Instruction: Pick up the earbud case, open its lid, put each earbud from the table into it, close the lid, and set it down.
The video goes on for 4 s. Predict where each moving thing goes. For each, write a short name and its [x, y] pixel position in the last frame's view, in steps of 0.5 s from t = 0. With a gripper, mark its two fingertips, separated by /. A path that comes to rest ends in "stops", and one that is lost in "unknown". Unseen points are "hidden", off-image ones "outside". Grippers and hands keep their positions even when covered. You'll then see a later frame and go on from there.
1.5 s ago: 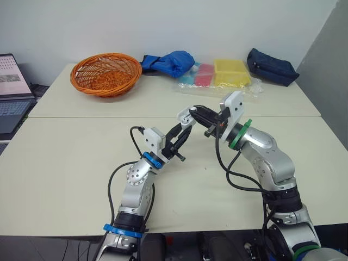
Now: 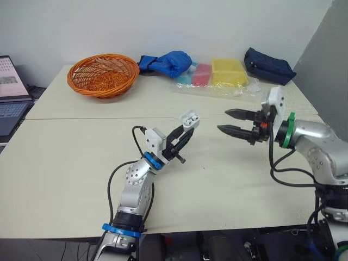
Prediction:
white earbud case: [190, 121] [196, 126] [201, 130] [205, 133] [203, 133] [202, 132] [191, 110] [175, 148] [184, 159]
left gripper: [185, 125]/[194, 128] [190, 128]/[199, 133] [196, 132]/[204, 137] [199, 134]/[206, 139] [198, 133]/[205, 138] [197, 132]/[204, 137] [185, 111]/[193, 116] [176, 151]/[174, 153] [185, 160]/[183, 162]
right gripper: [225, 112]/[217, 127] [216, 115]/[211, 124] [208, 117]/[206, 122] [203, 119]/[202, 121] [202, 121]/[201, 123] [201, 123]/[200, 124] [221, 119]/[216, 131] [223, 138]/[219, 164] [219, 144]/[215, 170]

